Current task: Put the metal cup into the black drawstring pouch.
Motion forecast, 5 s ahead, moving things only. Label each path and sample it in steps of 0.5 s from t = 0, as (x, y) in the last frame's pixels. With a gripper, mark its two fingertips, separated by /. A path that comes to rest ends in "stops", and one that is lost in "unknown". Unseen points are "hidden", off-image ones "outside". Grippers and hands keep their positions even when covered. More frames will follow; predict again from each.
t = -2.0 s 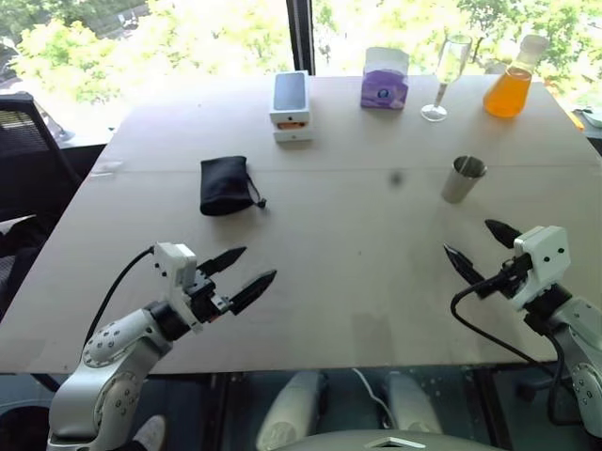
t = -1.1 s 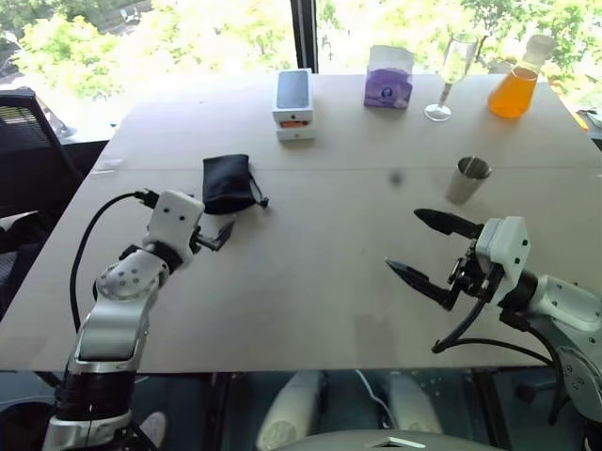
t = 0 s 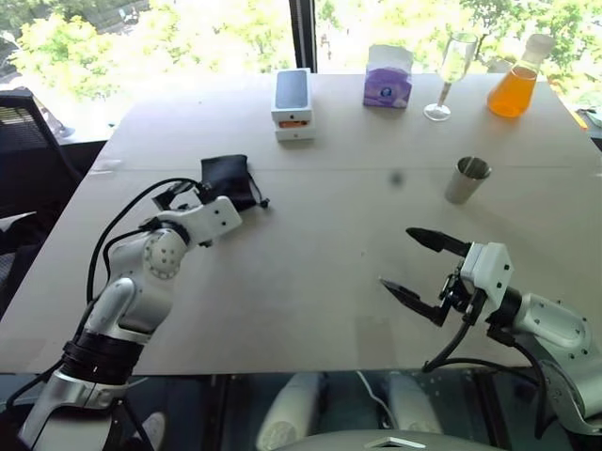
black drawstring pouch: (227, 185) (227, 185) (227, 185) (289, 208) (342, 223) (357, 220) (354, 217) (352, 218) (352, 219) (350, 220) (346, 215)
metal cup: (464, 179) (464, 179) (464, 179) (464, 179) (464, 179) (464, 179) (464, 179) (464, 179) (464, 179) (465, 171) (407, 201)
left gripper: (195, 180)/(236, 207) (209, 169)/(242, 197) (230, 184)/(236, 191) (300, 208)/(301, 214) (354, 222)/(354, 228) (367, 217)/(366, 223) (369, 213)/(369, 220) (368, 214)/(367, 221) (367, 214)/(366, 221) (365, 215)/(364, 222) (361, 211)/(360, 218)
right gripper: (405, 230)/(379, 278) (404, 226)/(377, 273) (404, 222)/(376, 269) (416, 208)/(384, 252) (450, 193)/(414, 230) (470, 172)/(442, 202) (453, 161)/(438, 186) (451, 164)/(434, 191) (451, 167)/(437, 196) (456, 163)/(448, 182) (401, 192)/(394, 204)

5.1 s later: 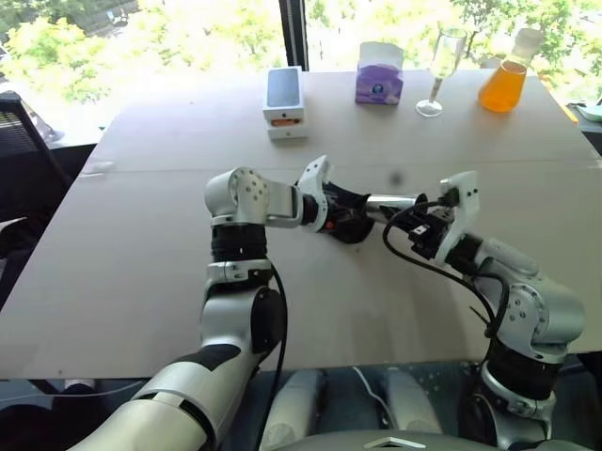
black drawstring pouch: (345, 213) (346, 215) (349, 218) (345, 215) (348, 210) (347, 195) (342, 185) (340, 183) (342, 186) (343, 204) (339, 221)
metal cup: (392, 210) (389, 219) (383, 202) (386, 238) (374, 232) hidden hidden hidden hidden hidden hidden
left gripper: (360, 210)/(359, 217) (361, 207)/(360, 213) (362, 215)/(361, 222) (358, 212)/(357, 219) (362, 209)/(361, 215) (364, 203)/(363, 210) (363, 198)/(362, 205) (363, 195)/(362, 202) (364, 198)/(364, 205) (365, 204)/(365, 210) (360, 210)/(361, 218)
right gripper: (387, 200)/(380, 210) (385, 207)/(377, 215) (379, 187)/(372, 194) (382, 223)/(374, 229) (368, 221)/(360, 229) (357, 209)/(348, 217) (351, 195)/(343, 205) (350, 190)/(340, 199) (350, 190)/(341, 200) (347, 199)/(337, 212) (339, 212)/(331, 225)

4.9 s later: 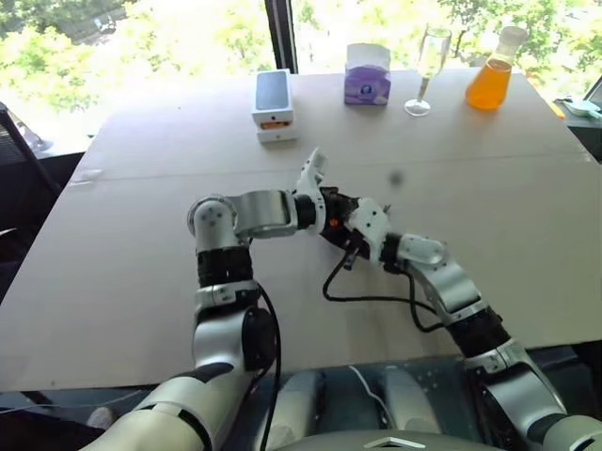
black drawstring pouch: (344, 218) (328, 219) (315, 216) (306, 213) (301, 212) (311, 206) (314, 208) (313, 210) (314, 210) (317, 210) (316, 217)
left gripper: (366, 208)/(366, 214) (350, 210)/(350, 221) (338, 208)/(337, 224) (322, 207)/(321, 223) (313, 205)/(314, 218) (309, 205)/(323, 219) (333, 183)/(345, 196) (360, 176)/(366, 188) (366, 180)/(369, 190) (354, 198)/(357, 205) (351, 216)/(357, 227)
right gripper: (344, 206)/(334, 222) (349, 212)/(343, 222) (362, 211)/(357, 218) (349, 213)/(346, 218) (347, 205)/(344, 209) (376, 171)/(373, 176) (382, 160)/(378, 165) (377, 156)/(373, 162) (392, 152)/(388, 157) (428, 153)/(424, 156) (427, 182)/(423, 187)

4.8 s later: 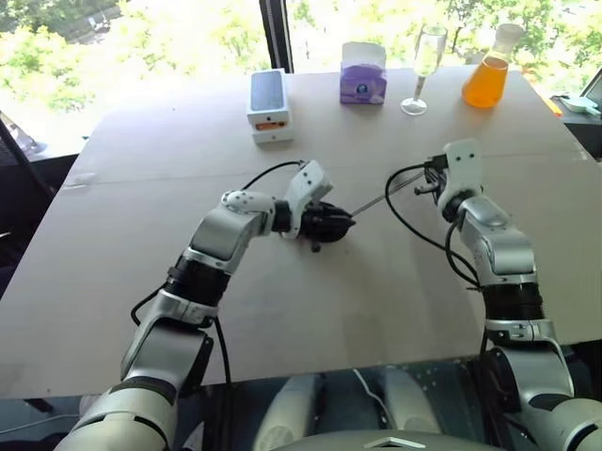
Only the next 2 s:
left gripper: (353, 216)/(356, 223) (349, 217)/(360, 233) (288, 227)/(310, 246) (245, 243)/(276, 266) (234, 250)/(265, 272)
right gripper: (429, 168)/(425, 172) (424, 204)/(420, 209) (455, 224)/(433, 243) (491, 241)/(459, 266) (504, 245)/(472, 271)

